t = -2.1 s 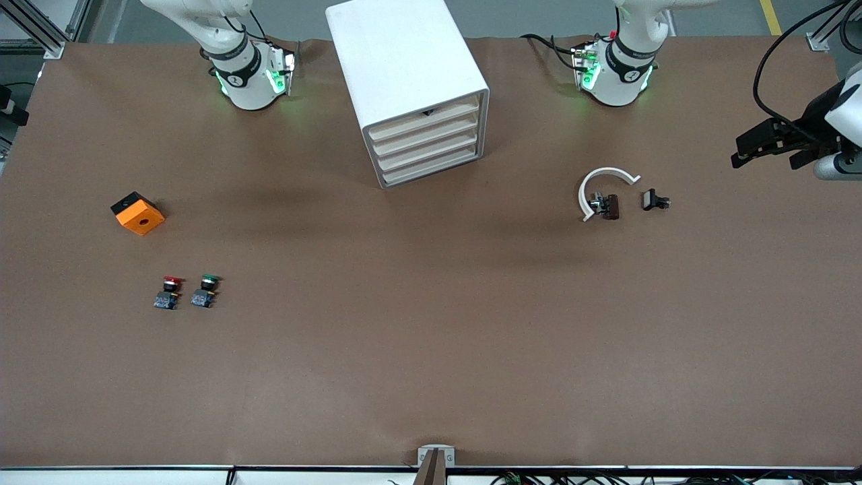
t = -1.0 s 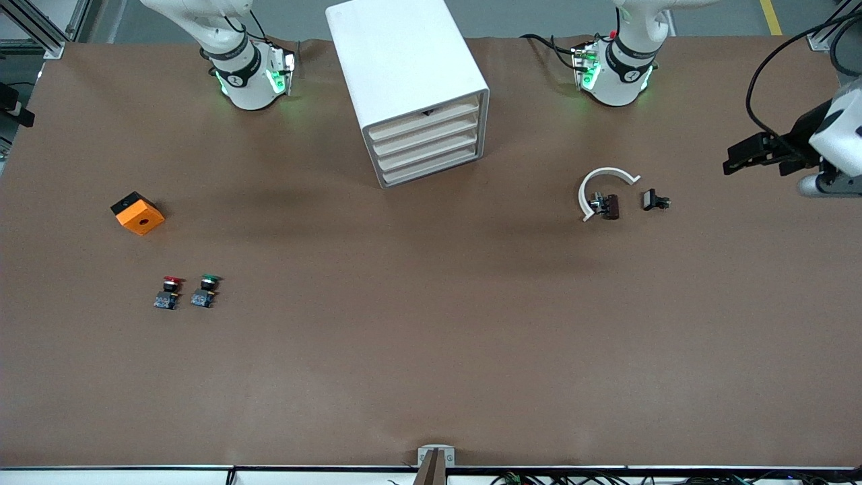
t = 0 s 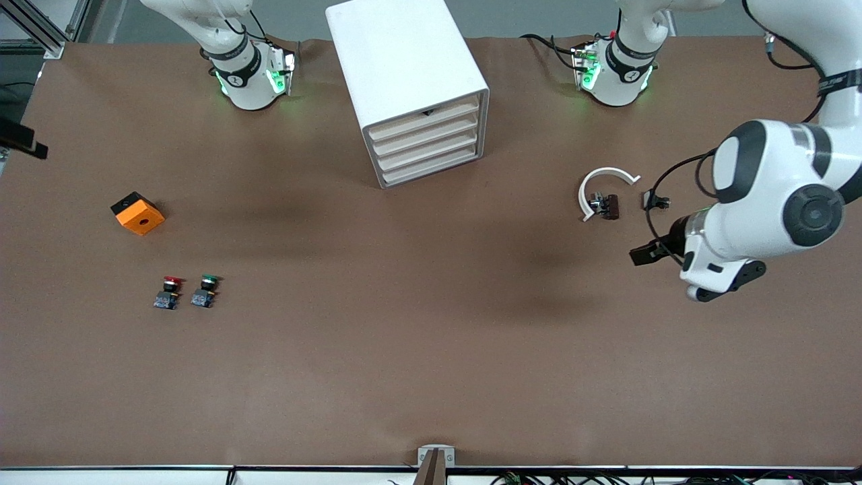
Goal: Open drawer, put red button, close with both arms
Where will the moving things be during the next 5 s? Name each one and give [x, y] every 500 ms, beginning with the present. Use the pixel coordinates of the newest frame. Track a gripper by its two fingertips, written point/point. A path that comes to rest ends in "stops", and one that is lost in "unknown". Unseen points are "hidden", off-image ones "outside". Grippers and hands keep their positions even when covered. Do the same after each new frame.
robot's left gripper: [634, 254]/[672, 236] [602, 269]/[631, 240] [556, 257]/[575, 225] [541, 244]/[556, 211] [521, 222]/[536, 191] [503, 206]/[513, 180] [484, 185]/[492, 163] [469, 164]/[472, 150] [458, 152]/[459, 139] [449, 145]/[448, 131] [441, 134]/[440, 120]
robot's right gripper: outside/[45, 155] [6, 192]/[58, 192] [5, 224]/[57, 228] [71, 281]/[112, 285] [104, 298]/[141, 302] [129, 300]/[164, 303] [141, 298]/[176, 301] [147, 296]/[179, 302] [160, 300]/[175, 303] [156, 295]/[170, 297] [161, 283]/[176, 288]

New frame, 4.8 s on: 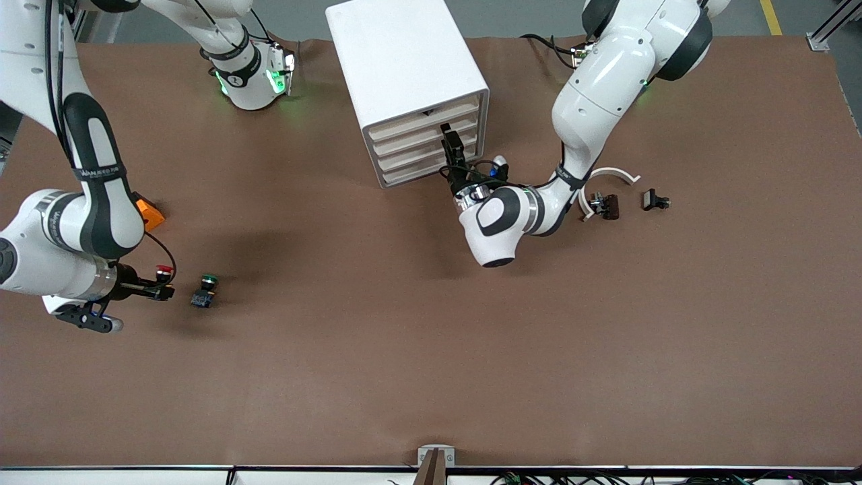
red push button: [162, 283] [186, 271] [217, 250] [281, 229] [341, 204] [393, 182] [427, 171] [448, 163] [461, 160] stops
white drawer: [426, 131] [426, 131] [426, 132] [430, 143] [436, 155] stops
robot's left gripper: [444, 138]/[443, 124] [438, 127]/[437, 119] [439, 128]/[438, 125] [447, 146]/[447, 143] [461, 170]/[461, 166] [469, 179]/[469, 173] [472, 195]/[475, 173] [484, 207]/[494, 177] [516, 234]/[534, 200] [527, 243]/[549, 211] [548, 247]/[571, 224]
robot's right gripper: [155, 288]/[169, 292] [179, 276]/[193, 283] [207, 255]/[221, 265] [270, 229]/[284, 241] [339, 204]/[353, 216] [379, 186]/[393, 198] [407, 175]/[421, 185] [427, 168]/[441, 177] [442, 165]/[455, 175] [447, 167]/[459, 177] [449, 166]/[465, 179]

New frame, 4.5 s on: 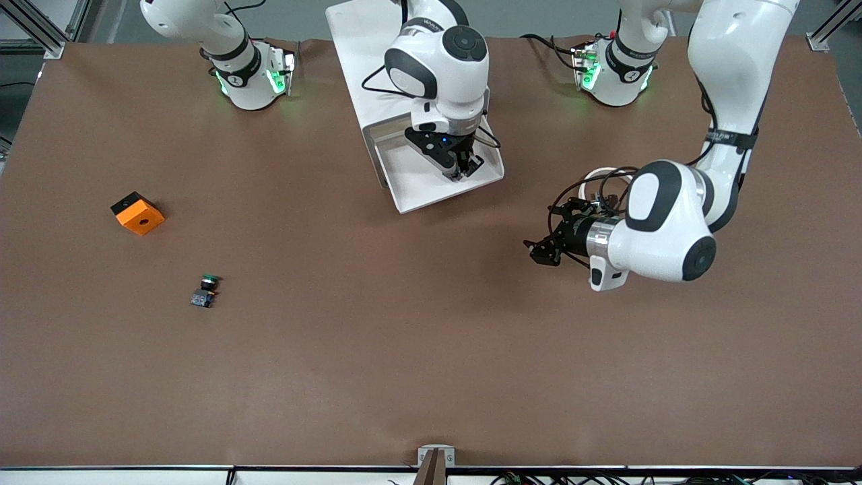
robot's left gripper: [526, 243]/[548, 211] [547, 247]/[570, 223] [542, 241]/[568, 226] [518, 225]/[546, 214] [492, 210]/[521, 197] [492, 211]/[523, 196] [478, 214]/[510, 197] [463, 211]/[495, 195] [458, 213]/[491, 197] [442, 199]/[474, 184] [427, 183]/[458, 167]
robot's right gripper: [447, 167]/[459, 177] [449, 166]/[465, 179] [423, 177]/[454, 202] [322, 192]/[363, 216] [118, 204]/[167, 214] [21, 186]/[72, 190] [26, 188]/[78, 190] [11, 188]/[66, 187] [19, 190]/[74, 187] [8, 187]/[63, 186] outside/[43, 171]

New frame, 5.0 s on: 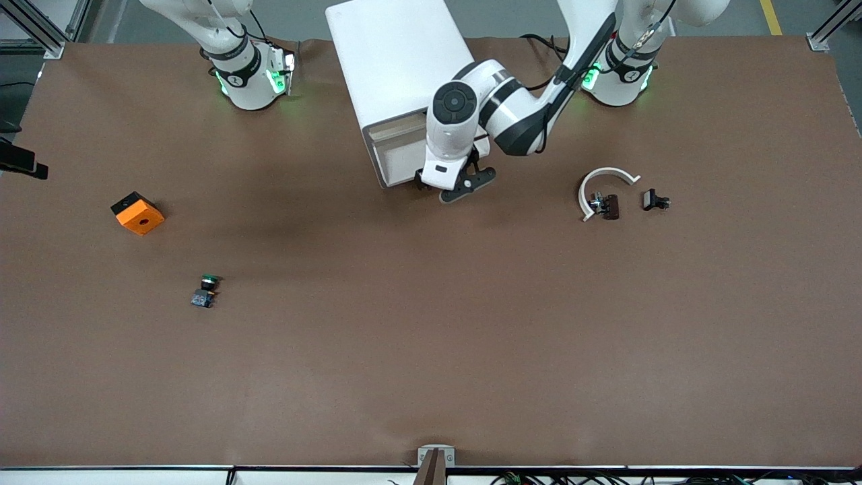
robot's left gripper: [428, 185]/[460, 169] [415, 168]/[445, 150] [411, 163]/[440, 144] [411, 171]/[439, 151] [456, 240]/[479, 211] [546, 247]/[576, 221] [619, 216]/[659, 208] [685, 201]/[732, 199] [731, 186]/[781, 187] [737, 168]/[788, 170] [744, 164]/[799, 166]
robot's right gripper: outside/[44, 173] outside/[19, 138] outside/[41, 123] outside/[55, 104] outside/[56, 106] outside/[37, 110] stops

